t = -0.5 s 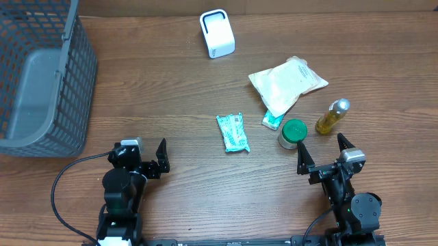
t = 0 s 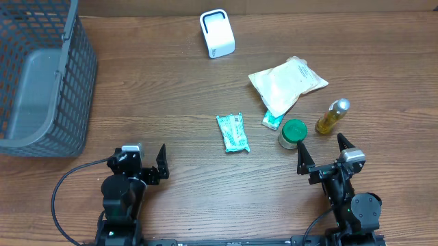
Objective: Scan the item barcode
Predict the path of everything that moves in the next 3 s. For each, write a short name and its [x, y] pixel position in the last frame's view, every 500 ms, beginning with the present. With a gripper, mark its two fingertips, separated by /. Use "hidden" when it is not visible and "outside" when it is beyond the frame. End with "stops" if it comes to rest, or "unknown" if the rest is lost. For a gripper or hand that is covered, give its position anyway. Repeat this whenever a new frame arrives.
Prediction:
robot's left gripper: [129, 147]/[162, 147] [122, 150]/[156, 148] [116, 144]/[153, 144] stops

